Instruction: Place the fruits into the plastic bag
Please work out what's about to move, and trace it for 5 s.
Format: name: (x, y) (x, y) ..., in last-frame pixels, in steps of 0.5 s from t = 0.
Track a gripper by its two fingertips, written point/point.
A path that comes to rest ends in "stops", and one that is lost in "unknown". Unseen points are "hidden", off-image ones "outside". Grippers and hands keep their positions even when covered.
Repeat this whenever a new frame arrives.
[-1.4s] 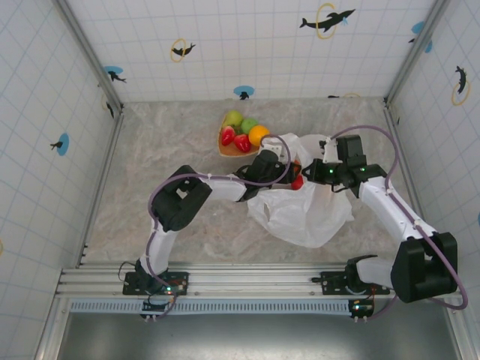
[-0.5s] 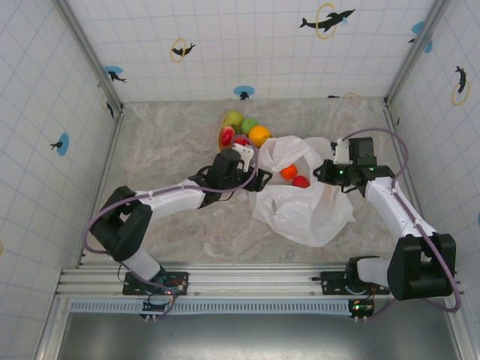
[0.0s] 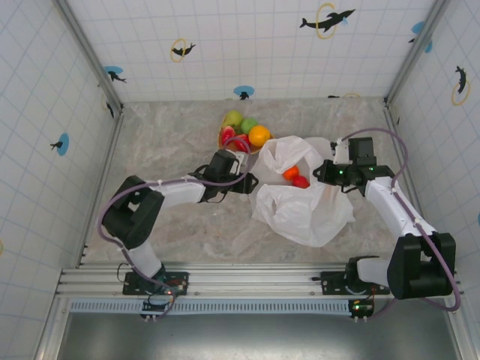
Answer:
white plastic bag: (302, 192) (304, 188) (306, 184) (308, 181) (299, 188) (299, 188) (304, 191) (309, 192) (311, 192) (306, 194) (303, 195)
small tangerine: (290, 173) (297, 172) (304, 170) (311, 169) (307, 171) (307, 171) (305, 175) (308, 176) hidden hidden hidden
red and yellow fruit: (301, 183) (303, 180) (305, 177) (307, 175) (305, 179) (305, 180) (304, 184) stops
robot's left gripper: (242, 180)/(257, 182) (254, 188)/(259, 188) (285, 175)/(285, 175) (285, 178)/(285, 178) (254, 183)/(265, 188) (255, 189)/(266, 196) (292, 202)/(293, 203) (307, 230)/(307, 230) (301, 230)/(300, 240) (280, 189)/(284, 207) (225, 139)/(243, 139)
robot's right gripper: (313, 173)/(313, 173) (313, 173)/(313, 173) (332, 152)/(332, 152) (340, 155)/(340, 155) (328, 162)/(328, 162) (326, 162)/(326, 162) (323, 165)/(323, 165) (322, 164)/(322, 164) (317, 156)/(317, 156) (315, 164)/(315, 164) (315, 163)/(315, 163)

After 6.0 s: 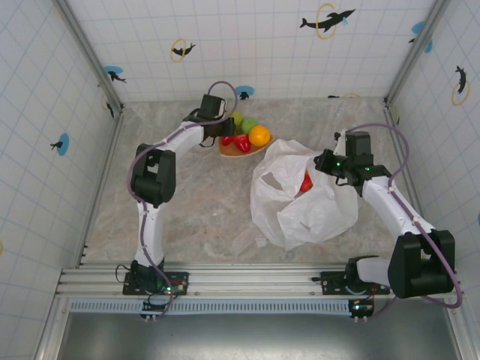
red strawberry: (228, 136) (228, 136) (228, 137) (227, 137) (223, 139) (264, 166) (296, 182) (291, 181) (282, 182) (276, 186) (275, 188)
robot's left gripper: (222, 128)/(235, 128) (223, 131)/(236, 131) (225, 133)/(236, 133) (224, 131)/(234, 131) (220, 128)/(231, 129) (244, 155)/(254, 158) (305, 182)/(313, 189) (285, 171)/(295, 178) (276, 179)/(288, 189) (275, 173)/(290, 184) (278, 163)/(288, 173)

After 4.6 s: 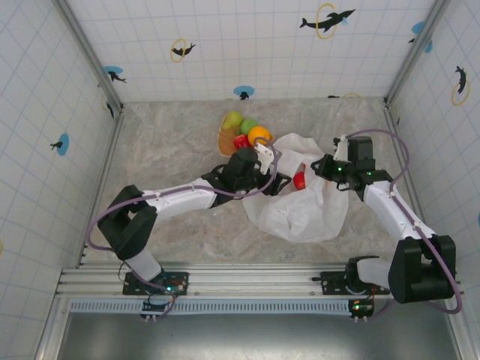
large orange: (259, 137) (259, 137) (259, 137) (259, 137) (259, 137) (259, 136) (259, 135) (256, 135) (245, 153) (253, 192) (270, 200)
robot's left gripper: (276, 170)/(290, 180) (273, 157)/(283, 166) (246, 137)/(258, 143) (232, 127)/(249, 126) (244, 130)/(262, 130) (248, 132)/(266, 133) (251, 134)/(269, 135) (249, 133)/(265, 134) (231, 135)/(248, 137) (250, 200)/(265, 207) (264, 195)/(279, 202)

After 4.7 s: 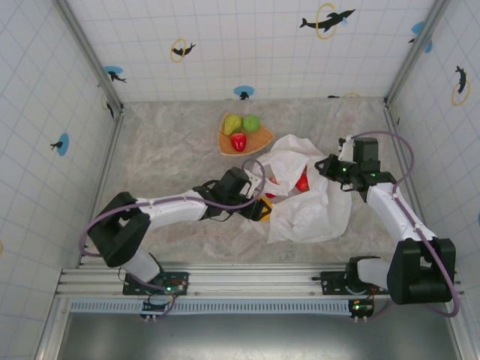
red strawberry: (272, 187) hidden hidden hidden hidden (280, 175) (276, 177) stops
large orange: (261, 209) (276, 195) (290, 181) (297, 173) (297, 173) (292, 184) (284, 186) stops
robot's left gripper: (255, 203)/(269, 211) (273, 184)/(288, 189) (287, 165)/(302, 167) (289, 166)/(306, 169) (286, 161)/(308, 167) (278, 163)/(298, 170) (253, 193)/(271, 203) (239, 192)/(254, 195) (231, 150)/(246, 150) (231, 137)/(248, 139) (230, 137)/(248, 141)

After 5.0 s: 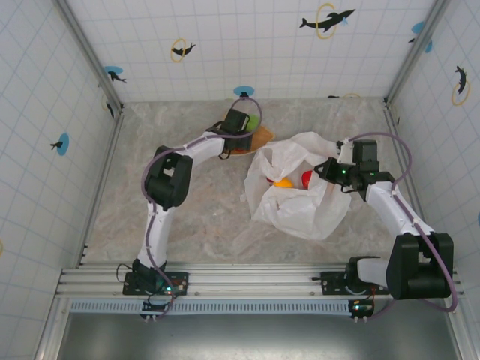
red strawberry: (239, 142) (239, 142) (244, 145) (266, 159) (287, 173) (296, 175) (296, 169) (295, 176) stops
robot's left gripper: (230, 137)/(248, 141) (233, 139)/(249, 141) (234, 137)/(248, 139) (224, 146)/(239, 148) (271, 183)/(283, 191) (298, 174)/(309, 182) (292, 162)/(305, 170) (289, 159)/(307, 168) (284, 160)/(302, 170) (276, 173)/(289, 182) (232, 153)/(250, 155)

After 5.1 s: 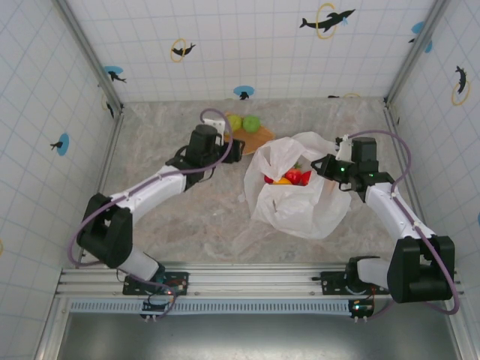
yellow-green pear: (233, 124) hidden hidden hidden hidden hidden hidden hidden (297, 163) stops
robot's left gripper: (226, 143)/(244, 144) (221, 119)/(240, 123) (221, 122)/(239, 128) (223, 125)/(240, 131) (225, 123)/(239, 129) (222, 123)/(235, 128) (226, 134)/(240, 138) (290, 170)/(300, 180) (292, 162)/(303, 171) (285, 160)/(299, 171) (285, 163)/(301, 176)

